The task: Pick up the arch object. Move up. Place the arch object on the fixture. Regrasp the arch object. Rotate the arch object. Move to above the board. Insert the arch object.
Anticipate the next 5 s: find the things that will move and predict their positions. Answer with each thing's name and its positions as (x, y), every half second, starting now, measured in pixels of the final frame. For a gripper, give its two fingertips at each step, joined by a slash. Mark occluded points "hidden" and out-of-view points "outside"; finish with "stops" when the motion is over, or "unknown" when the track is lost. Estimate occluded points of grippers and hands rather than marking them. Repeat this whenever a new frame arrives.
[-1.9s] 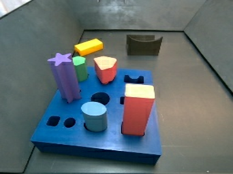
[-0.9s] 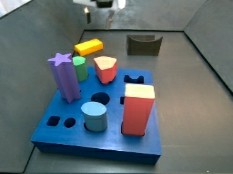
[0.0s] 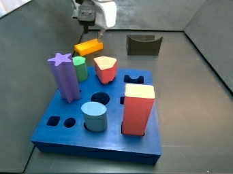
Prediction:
yellow arch block: (88, 47) (88, 47) (88, 47) (88, 47) (88, 47) (89, 47) (88, 38) (87, 28) (85, 17) (86, 7) (93, 6)
gripper: (101, 42)/(88, 35) (102, 48)/(91, 40) (100, 54)/(90, 45) (97, 51)/(93, 47) (97, 51)/(92, 47) (97, 51)/(93, 47) (97, 42)/(92, 39) (96, 34)/(92, 31) (95, 21)/(90, 18) (94, 5)/(89, 3) (104, 9)/(96, 7)

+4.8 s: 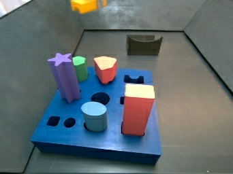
yellow arch block: (89, 4) (100, 8) (112, 9) (121, 7) (129, 1) (135, 0) (141, 0) (144, 8) (145, 17) (145, 33) (144, 39)
gripper: (100, 8)/(92, 5) (111, 10)/(101, 9) (120, 12)/(109, 12) (129, 6)/(118, 6) (135, 2)/(124, 2) (142, 2)/(131, 2) (147, 2)/(136, 2) (150, 5)/(139, 5) (148, 25)/(139, 25) (148, 40)/(139, 39) (155, 37)/(135, 37)

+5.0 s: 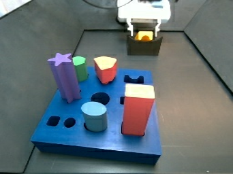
gripper: (155, 37)/(135, 37) (158, 23)/(136, 23) (161, 14)/(138, 13) (167, 1)/outside (167, 2)/outside (165, 1)/outside outside outside outside (159, 9)/(135, 9) (155, 26)/(133, 27)

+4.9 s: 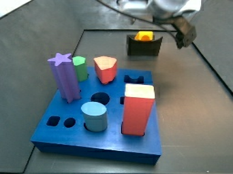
yellow arch block: (144, 39) (144, 39) (143, 38) (140, 33) (127, 19) (113, 6) hidden hidden (100, 0) (96, 0) (93, 0)
gripper: (156, 23)/(133, 23) (154, 37)/(133, 37) (154, 39)/(133, 39) (145, 34)/(136, 34) (134, 17)/(124, 17) outside outside outside outside outside outside

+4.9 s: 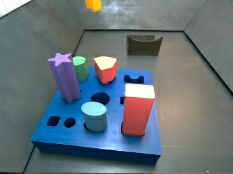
yellow arch block: (93, 0) (92, 0) (92, 0) (92, 0) (92, 0) (92, 0) (92, 0) (92, 4) (92, 14) (93, 23) (94, 34)
gripper: outside outside outside outside outside outside outside outside (86, 5)/(98, 5) (88, 20)/(99, 20) (90, 32)/(100, 32)

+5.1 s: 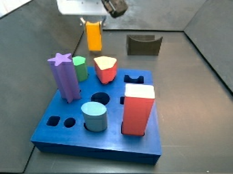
gripper: (90, 34)/(100, 35) (84, 37)/(106, 37) (84, 37)/(106, 37) (84, 37)/(106, 37) (85, 35)/(107, 35) (82, 20)/(106, 20) (81, 20)/(104, 17) (82, 21)/(103, 16) (84, 23)/(100, 15) (88, 23)/(97, 15) (92, 23)/(93, 15)

